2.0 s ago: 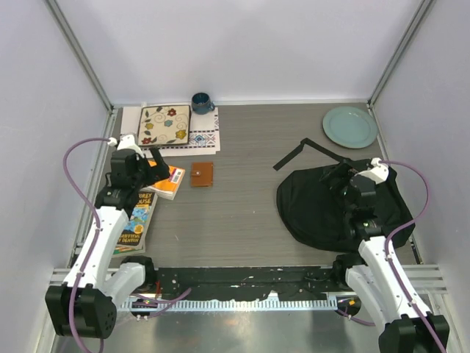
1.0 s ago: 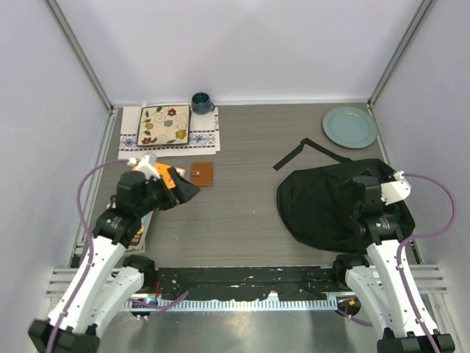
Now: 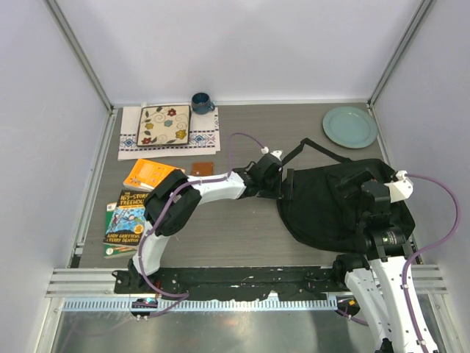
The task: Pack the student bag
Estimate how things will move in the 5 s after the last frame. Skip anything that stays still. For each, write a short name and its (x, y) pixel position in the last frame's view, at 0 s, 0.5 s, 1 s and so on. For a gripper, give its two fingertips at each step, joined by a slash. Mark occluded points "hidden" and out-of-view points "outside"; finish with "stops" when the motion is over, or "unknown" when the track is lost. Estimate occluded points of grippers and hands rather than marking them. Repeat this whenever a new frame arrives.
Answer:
black backpack: (342, 204) (339, 203) (310, 197) (285, 191) (277, 192) (275, 192) (274, 189) stops
robot's left gripper: (275, 195)/(295, 196) (285, 196)/(286, 196) (252, 188)/(252, 188) (228, 183)/(229, 183) (210, 198)/(226, 197) (214, 195)/(235, 194) (238, 198)/(258, 200) (258, 211)/(278, 214) (278, 214)/(285, 214) (282, 213)/(282, 213) (261, 213)/(261, 213)
robot's right gripper: (345, 180)/(363, 200) (341, 179)/(361, 198) (327, 175)/(347, 191) (306, 192)/(321, 206) (302, 212)/(315, 228) (303, 217)/(317, 234) (306, 215)/(309, 220) (306, 199)/(306, 199) (305, 202)/(305, 202) (306, 203)/(306, 203) (307, 208)/(307, 208)

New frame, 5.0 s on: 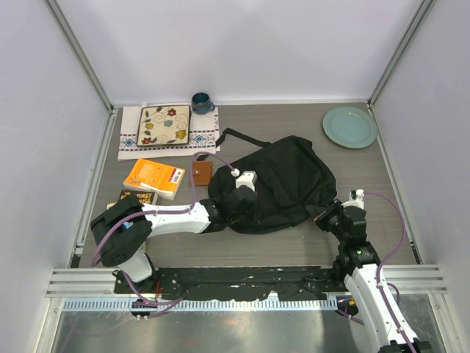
robot's left gripper: (260, 213)/(260, 213) (243, 209)/(243, 209) (242, 209)/(242, 209) (244, 210)/(244, 210) (248, 212)/(248, 212) (251, 211)/(251, 211) (252, 210)/(252, 210) (253, 211)/(253, 211) (253, 210)/(253, 210) (234, 211)/(235, 211) (223, 215)/(223, 215)
robot's right gripper: (307, 208)/(308, 208) (309, 212)/(309, 212) (305, 201)/(317, 213) (300, 206)/(308, 223) (297, 206)/(305, 222) (268, 212)/(282, 227) (264, 205)/(273, 222) (268, 205)/(275, 223) (261, 209)/(267, 224) (272, 218)/(272, 219) (276, 215)/(277, 215)

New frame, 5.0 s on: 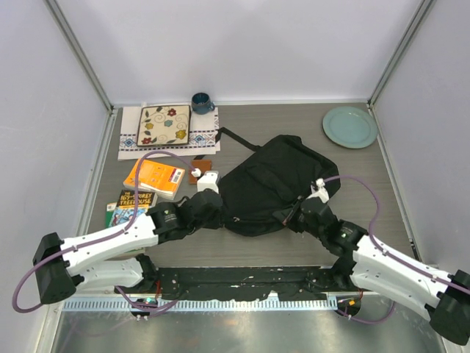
black backpack: (276, 184) (274, 174) (273, 177) (273, 177) (272, 177) (269, 176) (261, 176) (255, 179) (255, 179) (260, 177) (266, 174)
robot's left gripper: (223, 215)/(223, 215) (216, 227)/(226, 229) (229, 224)/(249, 231) (241, 226)/(251, 230) (242, 225)/(243, 225) (230, 215)/(230, 215) (247, 228)/(247, 228) (263, 229)/(263, 229) (271, 227)/(271, 227) (260, 214)/(260, 214) (246, 218)/(246, 218)
robot's right gripper: (276, 214)/(277, 215) (281, 207)/(282, 207) (280, 210)/(281, 210) (279, 210)/(280, 211) (279, 209)/(280, 210) (276, 204)/(277, 204) (279, 201)/(279, 202) (285, 193)/(300, 200) (274, 207)/(284, 220) (278, 212)/(278, 212) (281, 211)/(281, 212)

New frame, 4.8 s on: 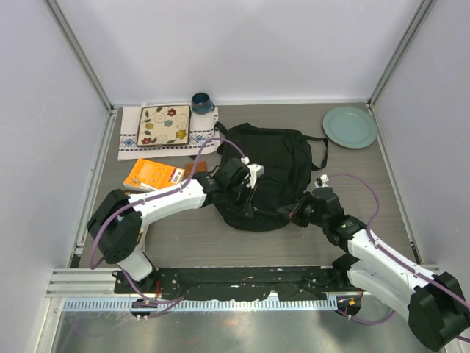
robot's left gripper: (251, 214)/(251, 215) (232, 214)/(232, 214) (241, 227)/(241, 227) (246, 227)/(246, 227) (258, 227)/(259, 227) (260, 227)/(261, 227) (252, 222)/(253, 222) (225, 212)/(225, 212) (218, 206)/(221, 207) (205, 186)/(230, 191) (176, 188)/(203, 188)
robot's right gripper: (280, 211)/(280, 211) (286, 208)/(286, 208) (291, 208)/(291, 208) (288, 196)/(302, 204) (273, 209)/(282, 222) (270, 218)/(270, 218) (274, 216)/(274, 217) (276, 217)/(276, 217) (280, 219)/(281, 220) (287, 222)/(287, 223) (273, 214)/(284, 223)

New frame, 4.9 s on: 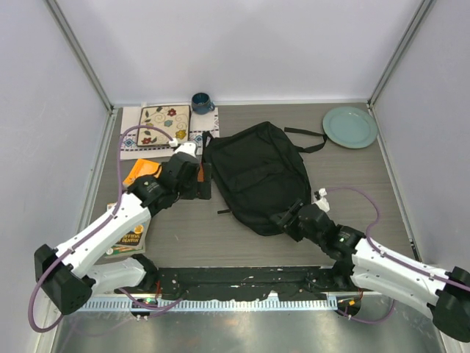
Storey Treehouse paperback: (130, 218) (130, 218) (130, 218) (130, 218) (130, 219) (131, 219) (134, 218) (140, 217) (173, 211) (215, 193) (232, 194)
robot's left gripper: (181, 187)/(208, 188) (136, 191)/(163, 182) (107, 211)/(126, 190) (106, 219)/(122, 197) (105, 213)/(120, 192) (114, 214)/(128, 193) (118, 210)/(130, 192) (126, 208)/(138, 189) (126, 201)/(140, 181) (187, 167)/(201, 166) (210, 167)/(218, 169)
robot's right gripper: (272, 217)/(280, 225) (272, 200)/(288, 206) (197, 204)/(213, 205) (163, 208)/(178, 209) (150, 204)/(164, 206) (143, 203)/(157, 205) (142, 206)/(155, 208) (156, 209)/(159, 210) (177, 209)/(180, 209) (232, 178)/(235, 178) (249, 186)/(251, 184)

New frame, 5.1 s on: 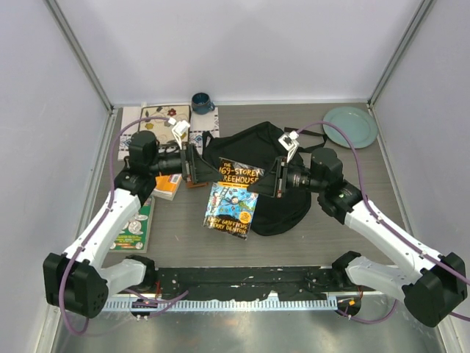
Storey Treehouse paperback: (233, 198) (233, 201) (229, 178) (236, 165) (244, 161) (246, 159) (255, 162) (305, 165) (353, 182) (353, 187) (350, 189)
robot's left gripper: (217, 171)/(224, 175) (231, 181)/(232, 182) (216, 160)/(219, 159) (229, 156)/(232, 155) (226, 150)/(229, 149) (229, 149)/(230, 147) (230, 153)/(231, 151) (233, 174)/(254, 175) (274, 200)/(292, 215) (284, 210)/(295, 219) (287, 211)/(294, 217)
robot's right gripper: (249, 188)/(250, 186) (248, 188)/(250, 186) (273, 184)/(285, 188) (256, 189)/(261, 198) (257, 182)/(259, 192) (255, 173)/(254, 182) (258, 173)/(257, 175) (312, 173)/(314, 175) (353, 191)/(356, 195) (352, 195)/(355, 198) (351, 197)/(354, 200)

